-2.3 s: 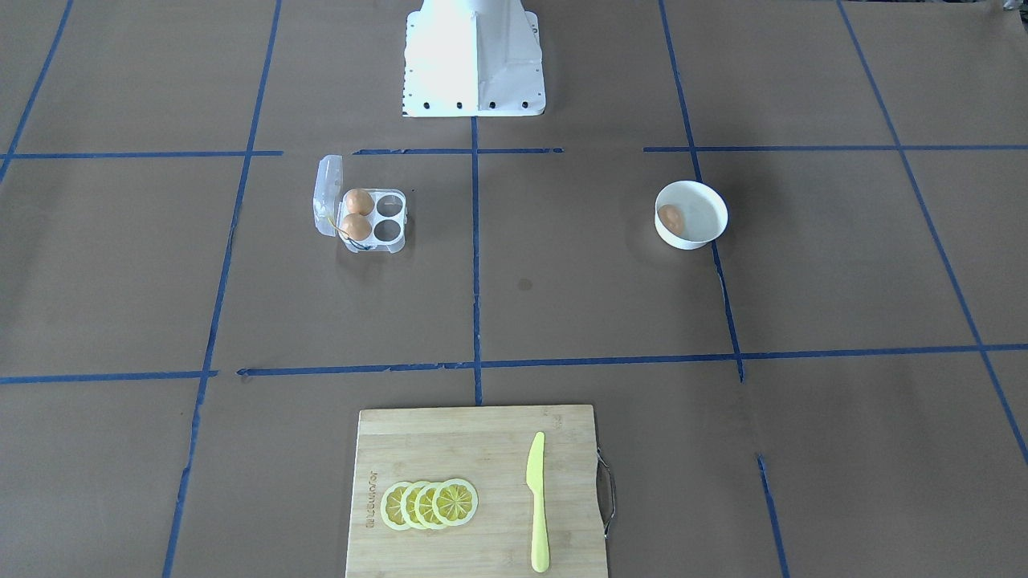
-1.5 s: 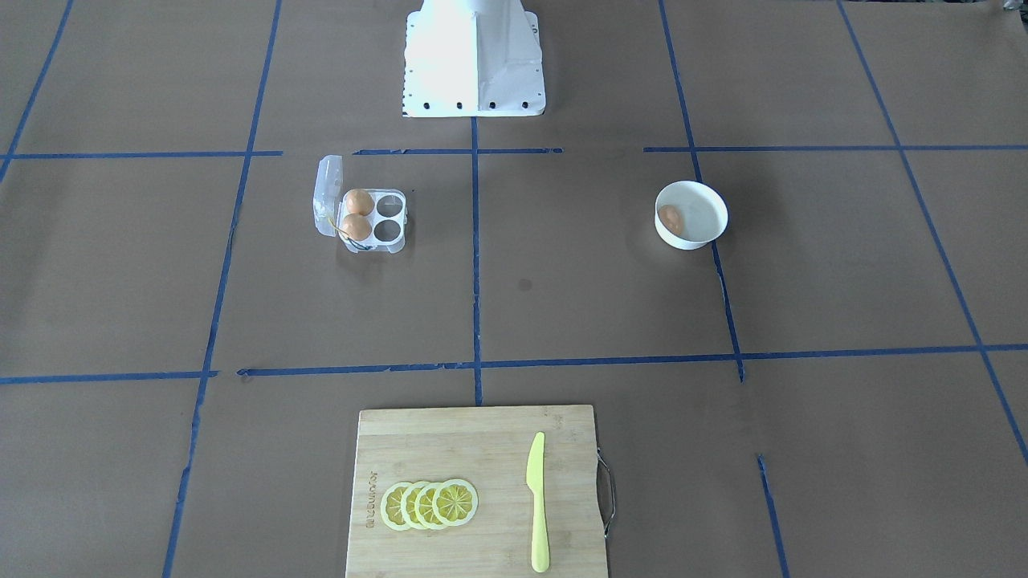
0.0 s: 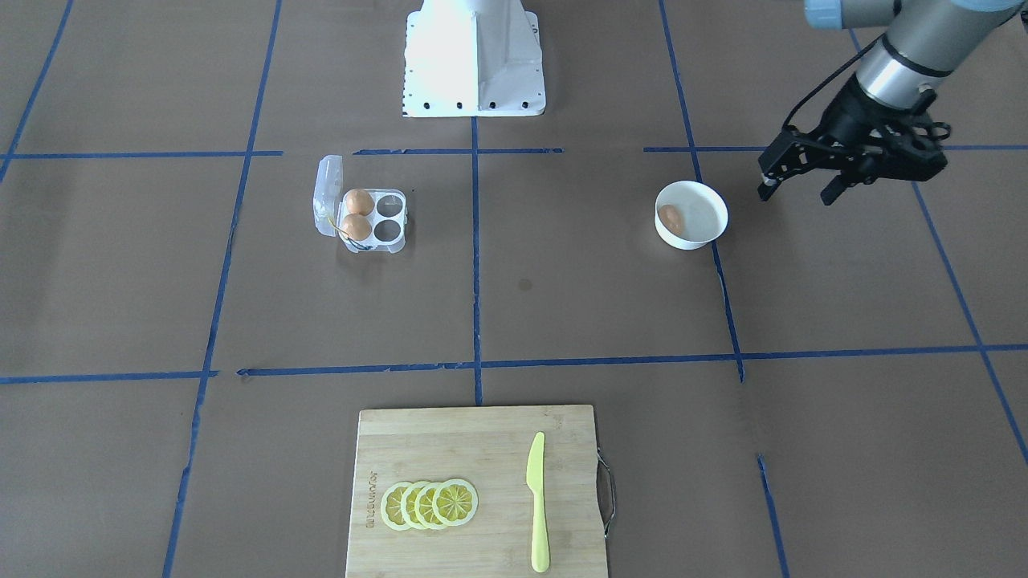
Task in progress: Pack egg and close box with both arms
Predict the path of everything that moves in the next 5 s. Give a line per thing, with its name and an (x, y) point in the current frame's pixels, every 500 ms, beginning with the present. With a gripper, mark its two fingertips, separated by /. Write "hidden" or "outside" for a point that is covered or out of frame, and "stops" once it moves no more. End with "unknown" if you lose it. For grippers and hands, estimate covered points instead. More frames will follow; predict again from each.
robot's left gripper: (822, 203)/(764, 197) (760, 205)/(708, 209) (725, 213)/(681, 217) (708, 212)/(666, 215) (705, 217)/(663, 221) (704, 218)/(663, 222) (699, 215)/(659, 219) (696, 215)/(660, 219) (694, 216)/(662, 220) (689, 216)/(665, 219) (695, 197)/(672, 200)

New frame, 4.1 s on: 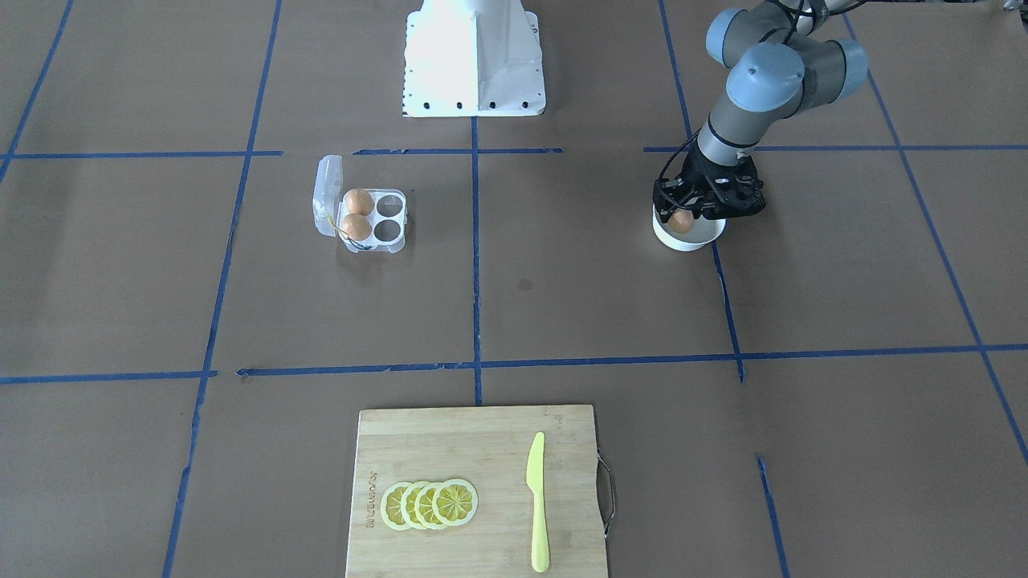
brown egg: (681, 220) (673, 216) (665, 211) (657, 207) (539, 199) (429, 192) (396, 205) (382, 214) (376, 220) (379, 225) (381, 228)
robot's left gripper: (693, 217)/(662, 220) (689, 216)/(665, 218) (697, 193)/(673, 196) (664, 208)/(639, 211) (525, 210)/(499, 207) (438, 200)/(412, 190) (400, 216)/(373, 204) (394, 226)/(368, 215) (385, 229)/(359, 218) (398, 225)/(345, 201) (410, 219)/(353, 195)

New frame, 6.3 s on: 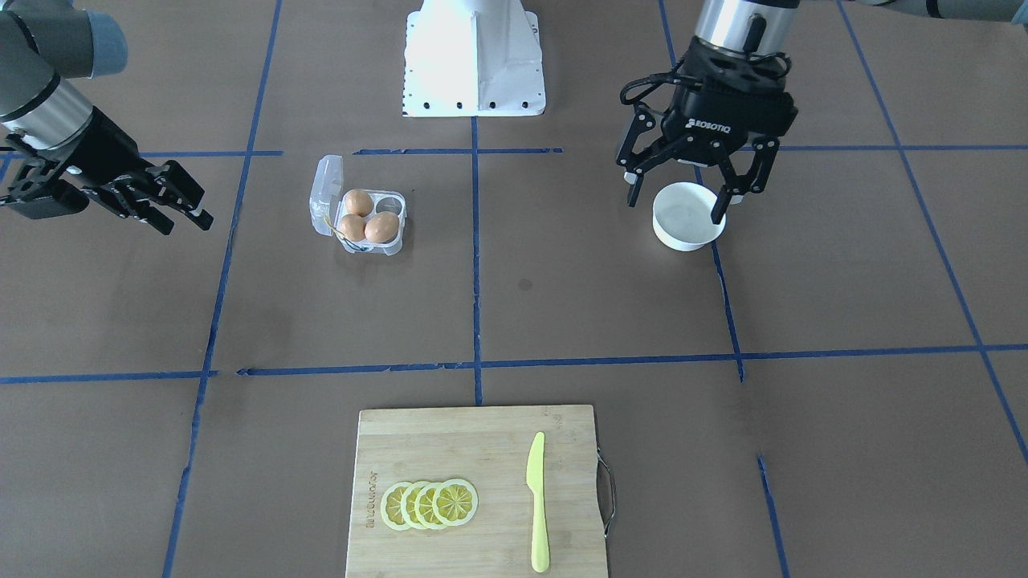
robot's left gripper: (708, 222)/(631, 205) (778, 221)/(693, 206) (812, 227)/(725, 212) (849, 235)/(761, 221) (859, 231)/(778, 215) (971, 251)/(885, 235) outside outside outside outside outside
robot's right gripper: (208, 224)/(165, 230) (259, 200)/(257, 200) (338, 186)/(338, 186) (440, 181)/(440, 181) (473, 174)/(457, 180) (418, 209)/(357, 219) (246, 249)/(168, 263) outside outside outside outside

